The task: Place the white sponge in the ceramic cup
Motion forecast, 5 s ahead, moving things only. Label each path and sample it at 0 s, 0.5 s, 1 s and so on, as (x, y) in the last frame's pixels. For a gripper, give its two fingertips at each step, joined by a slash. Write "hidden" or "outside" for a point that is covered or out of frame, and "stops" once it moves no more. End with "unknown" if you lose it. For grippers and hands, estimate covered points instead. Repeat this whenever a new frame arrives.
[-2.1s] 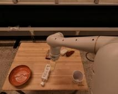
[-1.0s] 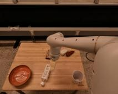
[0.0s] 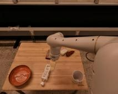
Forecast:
robot's right gripper: (56, 61)/(53, 72) (56, 60)/(53, 71) (58, 52)/(56, 62) (60, 47)/(60, 56) (62, 47)/(62, 54) (63, 47)/(62, 55) (63, 48)/(63, 56) (63, 49)/(63, 57) (62, 49)/(63, 57) (62, 50)/(62, 56) (62, 53)/(62, 54)

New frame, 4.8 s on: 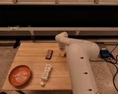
white sponge: (63, 52) (63, 51) (62, 50) (62, 52) (63, 56) (65, 61) (66, 62) (66, 62) (67, 64) (68, 67) (70, 70)
robot's right gripper: (62, 52)/(62, 55) (62, 53)/(62, 54) (60, 51)/(60, 51) (59, 53)/(59, 53) (59, 57)/(59, 58) (62, 62)/(62, 63) (63, 63)/(63, 64) (63, 63)/(63, 64) (64, 65)/(64, 65) (65, 68)/(65, 69) (66, 70)/(66, 71)

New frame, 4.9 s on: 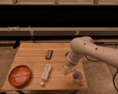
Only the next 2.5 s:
white sponge: (70, 70) (72, 73) (74, 74) (76, 75) (76, 76) (77, 76)
robot's right gripper: (66, 70)/(66, 71) (69, 73)/(69, 73) (71, 75)/(70, 77) (73, 71)/(71, 80) (75, 68)/(72, 81) (75, 69)/(73, 81)

